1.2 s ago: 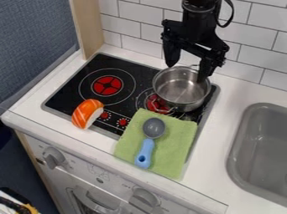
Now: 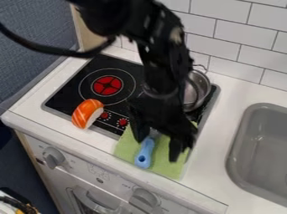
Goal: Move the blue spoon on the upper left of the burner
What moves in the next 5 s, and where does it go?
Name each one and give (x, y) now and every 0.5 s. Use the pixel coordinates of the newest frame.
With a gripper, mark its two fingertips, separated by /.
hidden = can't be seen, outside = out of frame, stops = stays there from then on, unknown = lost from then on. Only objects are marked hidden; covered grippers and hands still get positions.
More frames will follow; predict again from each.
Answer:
blue-handled spoon with gray bowl: (149, 142) (148, 141) (147, 140) (146, 140) (147, 141) (146, 139) (138, 103) (126, 67) (99, 56) (93, 57) (98, 62)
black robot gripper: (139, 142)/(173, 161) (133, 146)/(166, 165) (127, 151)/(160, 169) (122, 155)/(154, 172) (127, 160)/(152, 173) (129, 162)/(148, 171) (122, 122)/(141, 129) (111, 83)/(128, 87) (84, 72)/(99, 76) (78, 72)/(92, 75) (82, 72)/(99, 78)

